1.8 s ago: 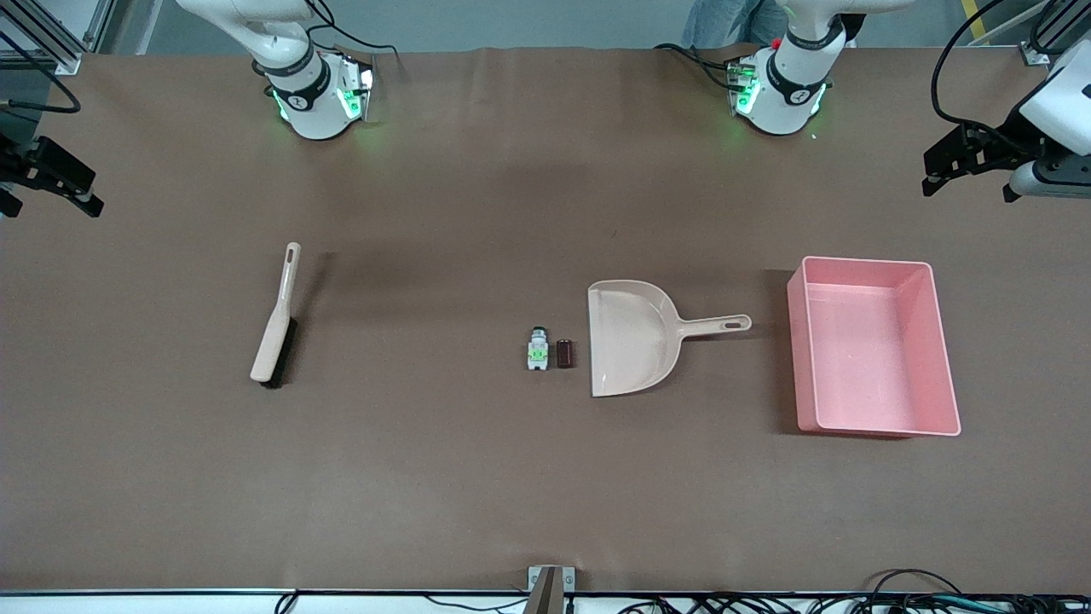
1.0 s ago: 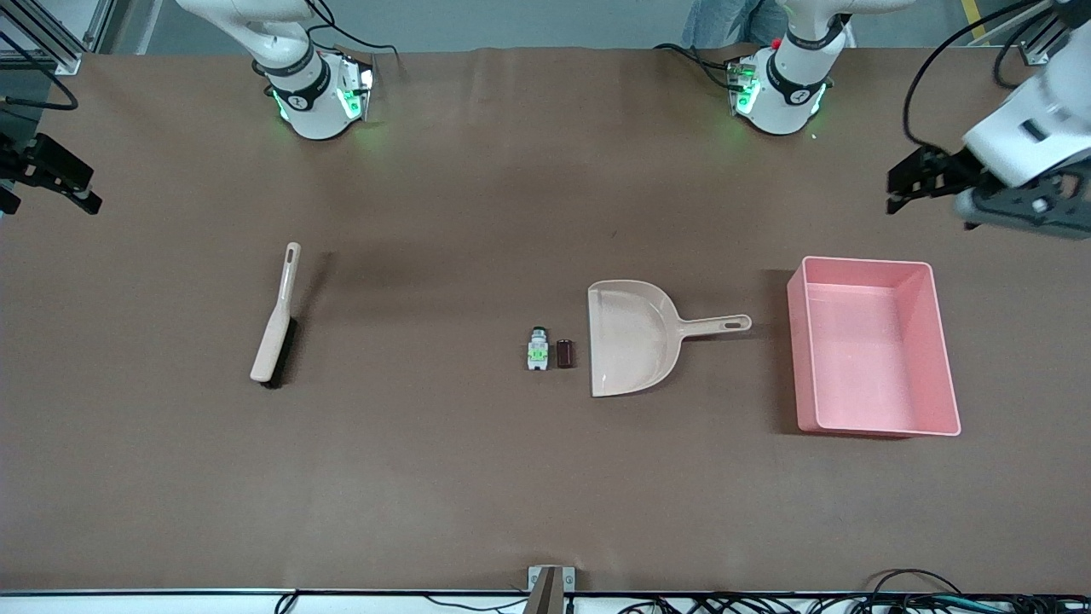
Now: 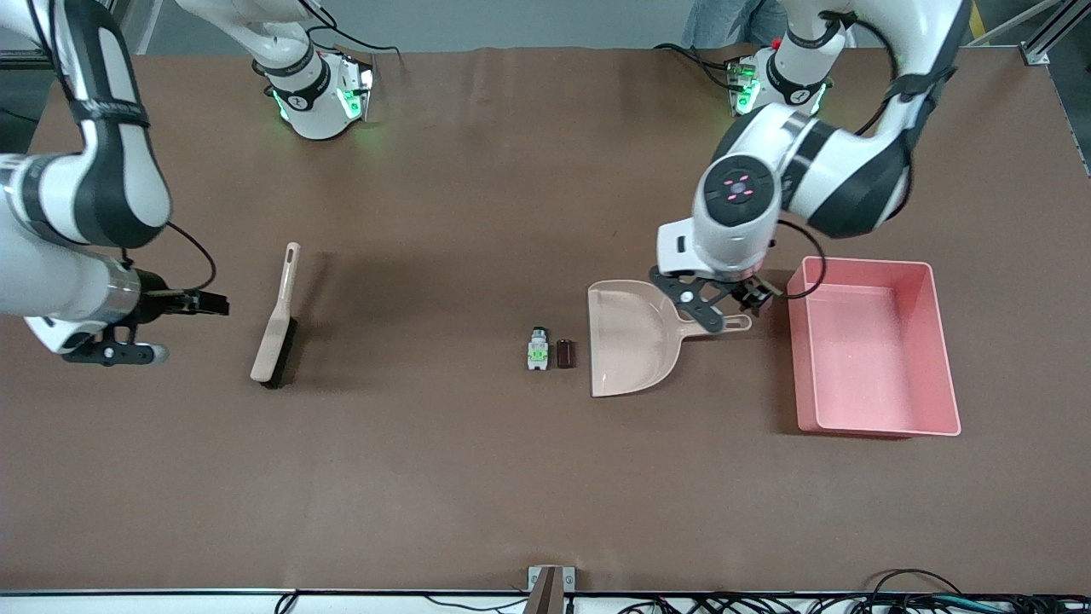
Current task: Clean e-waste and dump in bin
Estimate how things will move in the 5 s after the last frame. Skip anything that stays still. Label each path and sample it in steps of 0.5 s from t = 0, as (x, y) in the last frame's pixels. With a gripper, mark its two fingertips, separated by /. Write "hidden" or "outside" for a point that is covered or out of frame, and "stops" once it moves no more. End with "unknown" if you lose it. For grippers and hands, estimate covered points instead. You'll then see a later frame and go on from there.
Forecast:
beige hand brush: (278, 324) (278, 324) (278, 324) (278, 324) (279, 324) (287, 324) (357, 319) (417, 319) (461, 321) (489, 320) (511, 317)
robot's left gripper: (702, 273)/(743, 307) (690, 293)/(712, 332) (691, 306)/(706, 344) (693, 310)/(703, 345) (692, 314)/(700, 346) (687, 314)/(694, 343) stops
robot's right gripper: (172, 308)/(224, 309) (236, 310)/(281, 314) (259, 318)/(300, 324) (263, 319)/(296, 324) (266, 323)/(285, 326) (273, 323)/(293, 326) (346, 318)/(366, 321) (414, 316)/(434, 317) (456, 324)/(475, 326) (481, 319)/(500, 321) (504, 315)/(524, 317)

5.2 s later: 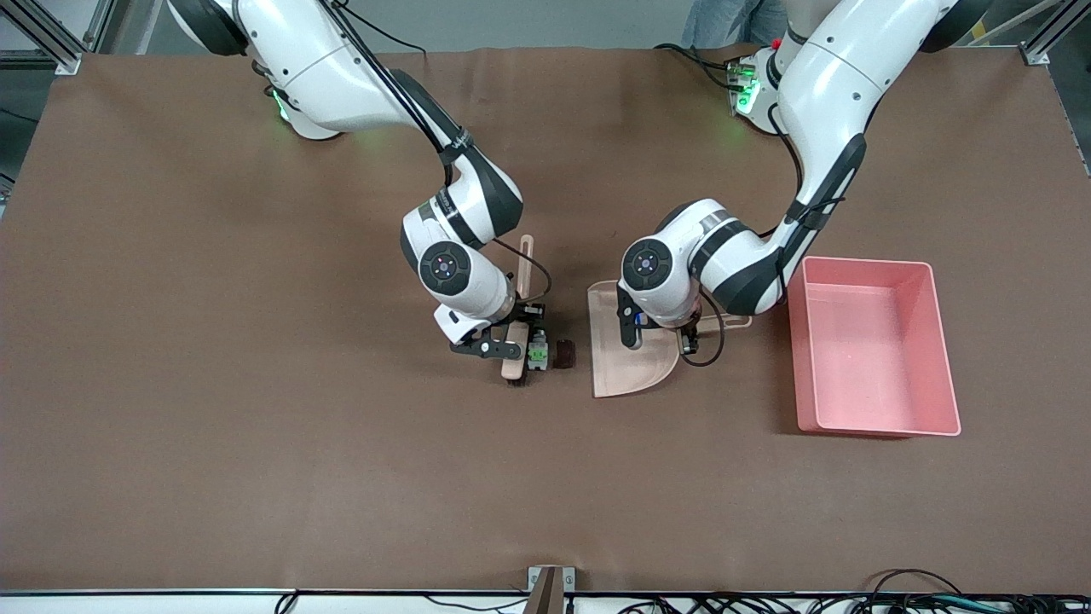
beige hand brush: (520, 317) (540, 315) (563, 307) (585, 299) (595, 297) (602, 298) (590, 307) (537, 326) (445, 335) (331, 326) (269, 315)
beige dustpan: (641, 336) (641, 336) (641, 336) (641, 336) (641, 336) (641, 336) (641, 336) (639, 337) (626, 342) (584, 355) (572, 364)
white and green electronic part: (539, 350) (558, 348) (577, 345) (595, 342) (608, 338) (617, 338) (617, 345) (607, 357) (595, 360) (563, 368) (577, 365)
dark brown capacitor: (564, 353) (577, 353) (590, 354) (604, 359) (620, 372) (620, 367) (618, 364) (618, 368) (606, 372) (576, 382) (594, 372)
robot's left gripper: (690, 323)/(693, 338) (689, 322)/(691, 338) (689, 322)/(691, 338) (689, 323)/(691, 338) (690, 323)/(691, 339) (690, 323)/(691, 339) (689, 324)/(691, 340) (691, 325)/(693, 341) (679, 334)/(680, 350) (635, 345)/(638, 360) (623, 353)/(627, 368)
robot's right gripper: (511, 318)/(530, 320) (528, 315)/(547, 316) (557, 305)/(577, 306) (578, 292)/(597, 293) (587, 290)/(607, 291) (593, 293)/(612, 293) (593, 297)/(612, 298) (536, 327)/(556, 327) (440, 340)/(461, 340) (322, 321)/(344, 322) (258, 310)/(278, 311)

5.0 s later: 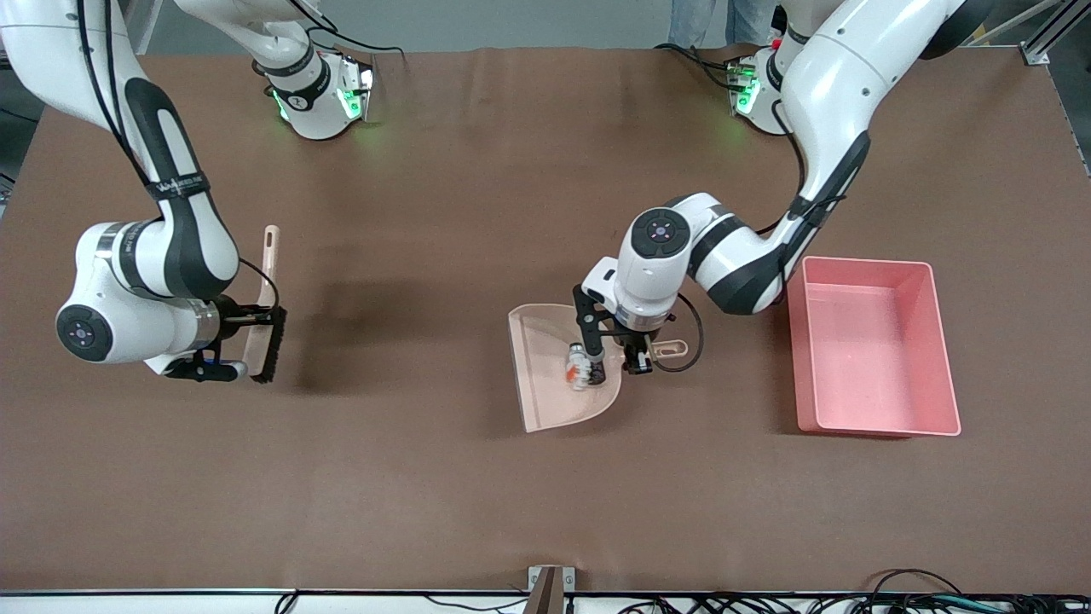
beige dustpan: (571, 365) (658, 375) (829, 377) (948, 358) (955, 346) (962, 347) (970, 347) (970, 348) (854, 358) (739, 366) (671, 351)
white and green electronic part: (578, 365) (664, 370) (829, 368) (948, 351) (956, 341) (914, 363) (873, 385) (834, 406) stops
dark brown capacitor: (595, 372) (683, 370) (847, 365) (967, 348) (974, 340) (924, 352) (874, 364) (827, 375) hidden hidden hidden
robot's left gripper: (624, 353)/(629, 369) (716, 351)/(725, 368) (890, 349)/(900, 369) (1009, 333)/(1018, 352) (1027, 324)/(1033, 343) (1051, 319)/(1057, 339) (1054, 325)/(1060, 344) (1060, 328)/(1066, 348) (968, 356)/(974, 377) (798, 358)/(800, 376) (720, 340)/(722, 356)
robot's right gripper: (256, 310)/(276, 311) (246, 317)/(266, 319) (257, 319)/(276, 321) (248, 329)/(271, 331) (209, 341)/(253, 347) (156, 320)/(208, 324) (102, 256)/(165, 256) (78, 227)/(145, 225) (60, 224)/(130, 223) (31, 223)/(106, 224) (26, 226)/(100, 229)

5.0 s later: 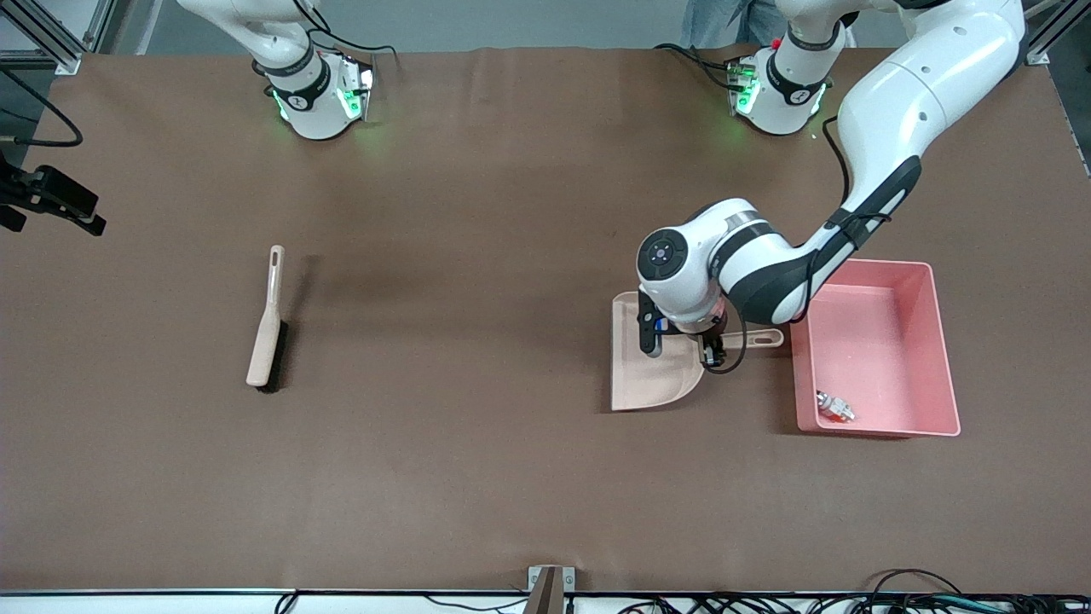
beige dustpan: (666, 350) (654, 341) stops
robot's left gripper: (719, 339)/(721, 355) (705, 333)/(707, 349) (700, 330)/(701, 346) (699, 330)/(700, 346) (695, 321)/(699, 347) (702, 319)/(721, 363) (742, 344)/(790, 379) (789, 332)/(852, 361) (797, 316)/(865, 342) (816, 299)/(894, 313) (889, 276)/(970, 279)

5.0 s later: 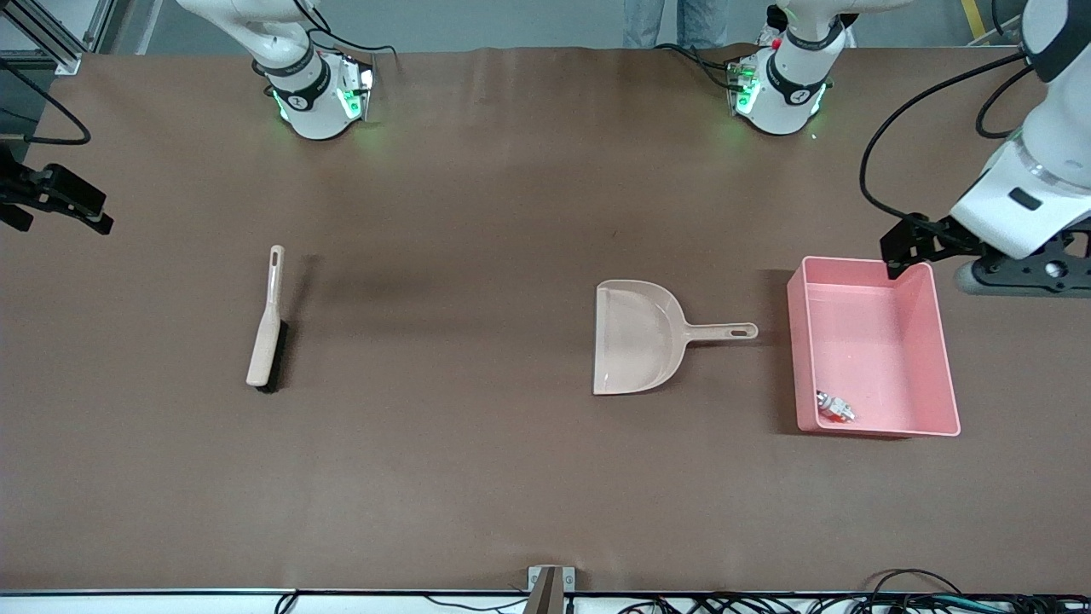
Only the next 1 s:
robot's left gripper: (892, 274)/(973, 277) (902, 235)/(977, 233) (907, 214)/(979, 212)

